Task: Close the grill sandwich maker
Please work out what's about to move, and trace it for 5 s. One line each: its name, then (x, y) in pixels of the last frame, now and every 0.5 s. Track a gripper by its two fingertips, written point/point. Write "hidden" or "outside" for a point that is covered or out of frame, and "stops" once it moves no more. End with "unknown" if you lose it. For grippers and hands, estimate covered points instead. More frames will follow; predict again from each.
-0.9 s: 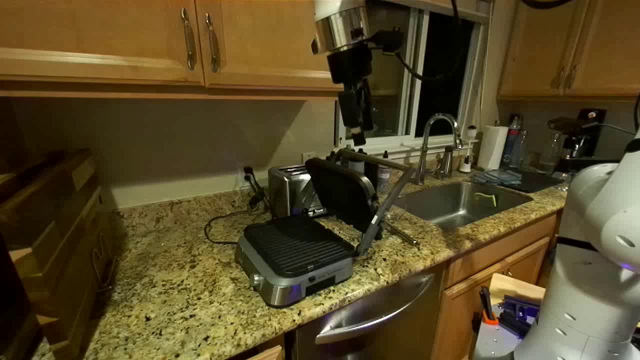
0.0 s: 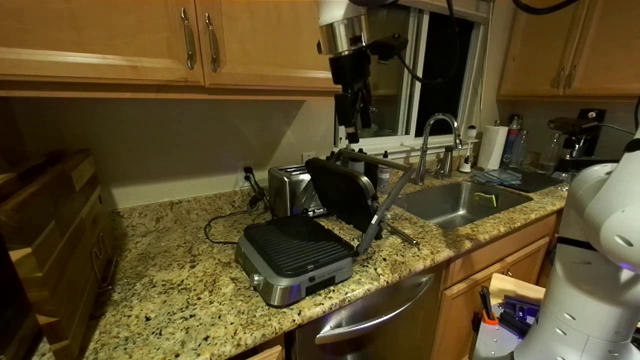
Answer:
gripper: (366, 127)/(354, 141) (374, 137)/(359, 149) (380, 137)/(363, 149) (387, 140)/(369, 150) (394, 147)/(373, 153) (385, 157)/(365, 162) (382, 158)/(363, 162) (383, 162)/(363, 167) (378, 166)/(367, 169) (375, 168)/(372, 168) (371, 166)/(369, 167)

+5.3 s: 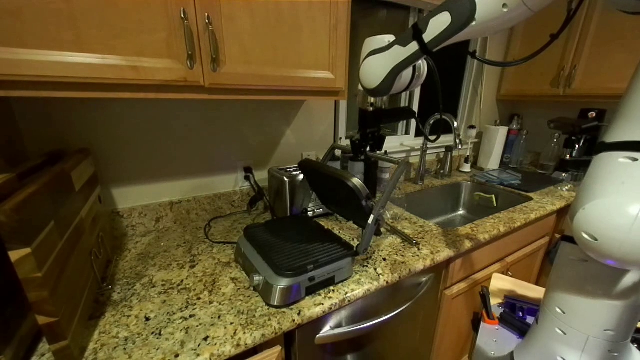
sandwich grill lid with handle: (345, 191) (335, 190) (325, 192) (318, 195) (315, 196) (310, 204) (304, 217) (301, 225) (299, 230) stops
gripper: (367, 163)/(365, 164) (351, 157)/(349, 157) (328, 160)/(325, 161) (311, 169)/(308, 170) (309, 170)/(307, 171) (298, 176)/(295, 177) (277, 196)/(274, 197) (267, 210)/(265, 211) (260, 224)/(257, 225) (256, 226)/(254, 227) (258, 215)/(245, 221)

